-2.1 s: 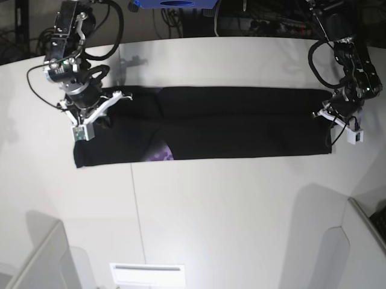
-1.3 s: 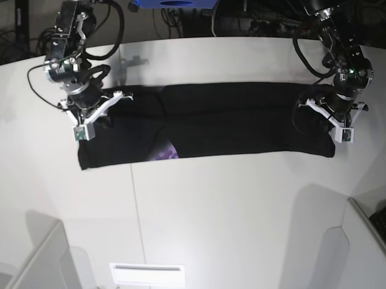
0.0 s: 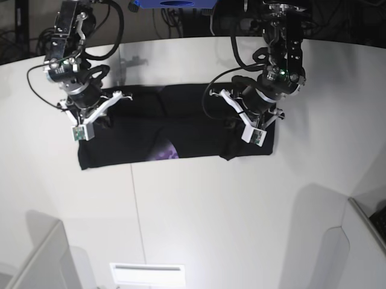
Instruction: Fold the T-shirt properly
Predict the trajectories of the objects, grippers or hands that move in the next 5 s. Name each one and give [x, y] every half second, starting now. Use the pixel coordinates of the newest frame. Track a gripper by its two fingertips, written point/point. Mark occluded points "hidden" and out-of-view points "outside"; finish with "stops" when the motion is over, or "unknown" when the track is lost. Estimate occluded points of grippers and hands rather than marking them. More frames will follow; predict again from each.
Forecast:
robot's left gripper: [227, 127]/[224, 126] [209, 130]/[206, 129] [194, 129]/[192, 128] [193, 129]/[191, 129] [197, 131]/[185, 127] [174, 136]/[150, 123] [270, 136]/[270, 136] [302, 105]/[302, 105] [296, 116]/[296, 116] [279, 118]/[279, 118] [267, 123]/[267, 123]
robot's right gripper: [108, 131]/[108, 131] [108, 131]/[108, 131] [108, 131]/[108, 131] [108, 131]/[108, 131] [108, 131]/[108, 131] [108, 131]/[108, 131] [79, 147]/[60, 142] [83, 142]/[62, 135] [92, 141]/[73, 133] [102, 139]/[84, 131] [101, 136]/[87, 130]

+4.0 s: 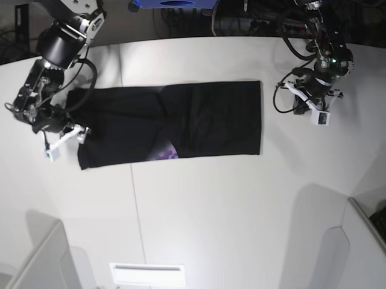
black T-shirt with sun print: [170, 122] [170, 122] [170, 122] [170, 122] [170, 123] [179, 123] [192, 122] [198, 122] [204, 122] [208, 121] [210, 120]
robot's left gripper: [293, 115]/[293, 115] [279, 118]/[279, 118] [267, 123]/[267, 123] [251, 126]/[251, 126] [241, 128]/[241, 128] [241, 129]/[241, 129] [241, 127]/[241, 127] [247, 123]/[247, 123] [247, 123]/[247, 123] [248, 122]/[248, 122] [253, 120]/[253, 120]
robot's right gripper: [93, 141]/[74, 133] [103, 139]/[84, 131] [101, 136]/[87, 130] [94, 135]/[93, 134] [109, 148]/[107, 148] [118, 148]/[116, 148] [160, 142]/[158, 142] [178, 144]/[175, 144] [194, 146]/[192, 146] [212, 142]/[210, 142] [215, 138]/[213, 138]

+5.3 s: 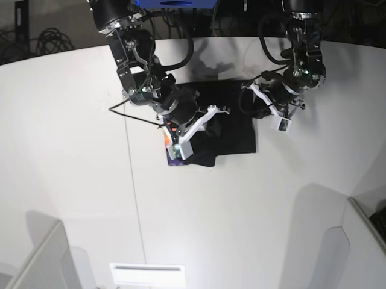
robot's left gripper: [254, 115]/[254, 115] [267, 112]/[267, 112] [299, 89]/[299, 89] [299, 88]/[299, 88] [299, 88]/[299, 88] [299, 89]/[299, 89] [299, 88]/[299, 88] [299, 88]/[299, 88] [298, 93]/[298, 93] [288, 118]/[259, 116] [252, 129]/[227, 133]
robot's right gripper: [217, 137]/[215, 137] [226, 132]/[224, 132] [230, 133]/[228, 133] [230, 134]/[228, 134] [234, 129]/[220, 129] [239, 130]/[224, 131] [259, 124]/[243, 127] [282, 118]/[266, 126] [251, 140]/[251, 140] [168, 150]/[168, 150] [132, 137]/[132, 137]

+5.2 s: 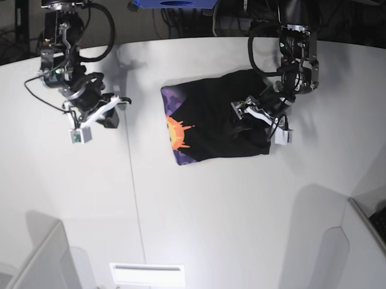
black T-shirt with sun print: [216, 117] [217, 116] [215, 115] [214, 112] [210, 106] [198, 97] [192, 92] [193, 94] [196, 95] [201, 95] [201, 95]
robot's left gripper: [248, 130]/[225, 135] [236, 127]/[232, 128] [231, 130]/[227, 128] [218, 132]/[216, 128] [209, 130]/[209, 125] [184, 112]/[184, 107] [180, 110]/[181, 105] [180, 112]/[182, 104] [176, 141]/[183, 108] [181, 197]/[171, 159] [266, 164]/[266, 164]
robot's right gripper: [113, 131]/[113, 131] [79, 123]/[79, 123] [78, 106]/[78, 106] [87, 82]/[87, 82] [100, 68]/[100, 68] [101, 68]/[101, 68] [107, 69]/[107, 69] [113, 69]/[113, 69] [113, 69]/[113, 69] [106, 77]/[106, 77] [83, 91]/[83, 91]

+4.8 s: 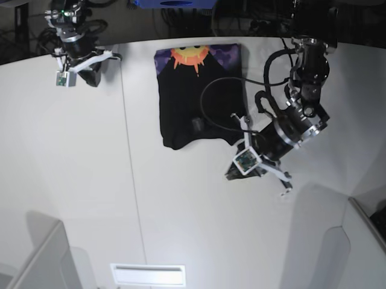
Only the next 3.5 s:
robot's left gripper: [229, 179]/[228, 178] [284, 141]/[284, 140] [287, 88]/[287, 88] [296, 44]/[296, 44] [284, 4]/[284, 4] outside outside [248, 6]/[248, 6]
robot's right gripper: [93, 89]/[93, 89] [85, 83]/[84, 83] [81, 58]/[80, 58] [87, 19]/[87, 19] outside outside outside outside

